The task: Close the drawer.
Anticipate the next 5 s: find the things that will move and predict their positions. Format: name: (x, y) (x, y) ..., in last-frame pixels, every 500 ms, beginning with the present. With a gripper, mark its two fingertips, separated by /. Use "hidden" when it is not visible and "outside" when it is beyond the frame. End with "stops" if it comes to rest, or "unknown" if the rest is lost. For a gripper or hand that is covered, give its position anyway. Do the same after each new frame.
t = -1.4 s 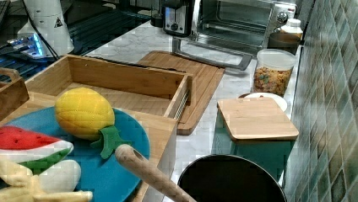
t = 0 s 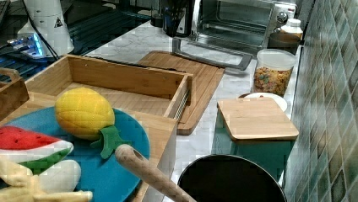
wooden drawer with black handle: (114, 95) (114, 95) (114, 95) (114, 95) (108, 101) (95, 115) (82, 130) (75, 138) (72, 142) (69, 145) (69, 145)
black robot gripper: (170, 35)/(173, 35) (167, 52)/(171, 52) (161, 64)/(165, 65) (152, 68)/(156, 69) (142, 75)/(146, 76) (131, 87)/(135, 87) (119, 99)/(124, 99) (112, 105)/(116, 106) (107, 108)/(112, 109) (103, 111)/(108, 112) (103, 111)/(108, 112)

